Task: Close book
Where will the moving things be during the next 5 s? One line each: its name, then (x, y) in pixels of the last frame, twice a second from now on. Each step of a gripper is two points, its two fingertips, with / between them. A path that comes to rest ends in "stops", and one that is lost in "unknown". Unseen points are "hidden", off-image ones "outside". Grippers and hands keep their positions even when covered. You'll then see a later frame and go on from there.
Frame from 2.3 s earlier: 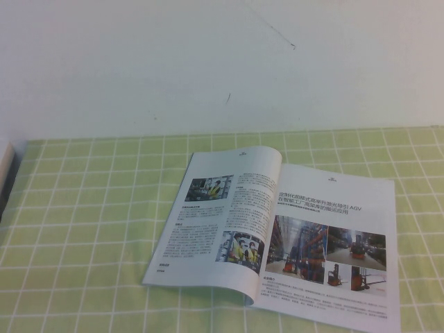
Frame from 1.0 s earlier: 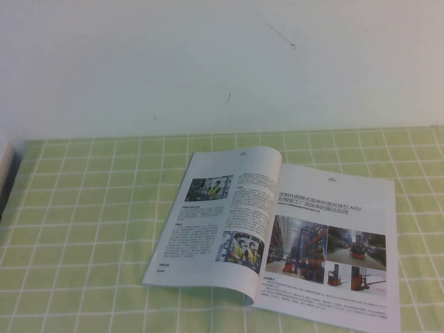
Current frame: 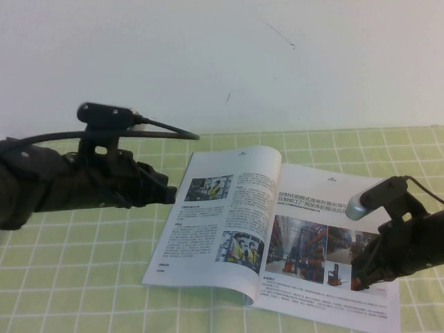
magazine: (273, 234) (272, 234) (271, 233) (270, 233) (270, 232) (270, 232) (268, 232) (269, 233) (281, 233) (293, 235) (309, 240)
left gripper: (169, 180)/(174, 196) (184, 197)/(185, 208) (196, 210)/(193, 217) (190, 207)/(183, 216) (181, 199)/(164, 211) (182, 193)/(160, 204) (194, 210)/(168, 220) (195, 210)/(168, 220) (211, 214)/(185, 224) (234, 215)/(209, 224) (284, 205)/(263, 212)
right gripper: (352, 264)/(357, 285) (350, 264)/(356, 284) (349, 263)/(354, 283) (348, 263)/(354, 283) (348, 263)/(353, 283) (347, 263)/(353, 283) (347, 263)/(352, 283) (346, 263)/(352, 283) (346, 263)/(351, 283) (351, 262)/(357, 283) (379, 259)/(387, 281)

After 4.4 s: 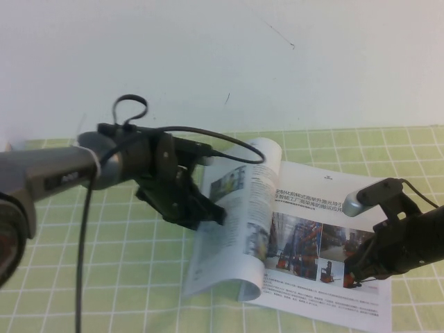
magazine: (290, 234) (306, 239) (319, 244) stops
left gripper: (224, 217)/(198, 227) (274, 207)/(252, 215) (291, 186)/(278, 197) (179, 123)/(197, 156) (106, 88)/(123, 159) (113, 55)/(124, 151) (113, 44)/(123, 151) (111, 40)/(121, 155) outside outside outside
right gripper: (345, 263)/(351, 283) (373, 260)/(381, 282) (395, 257)/(405, 280) outside outside outside outside outside outside outside outside

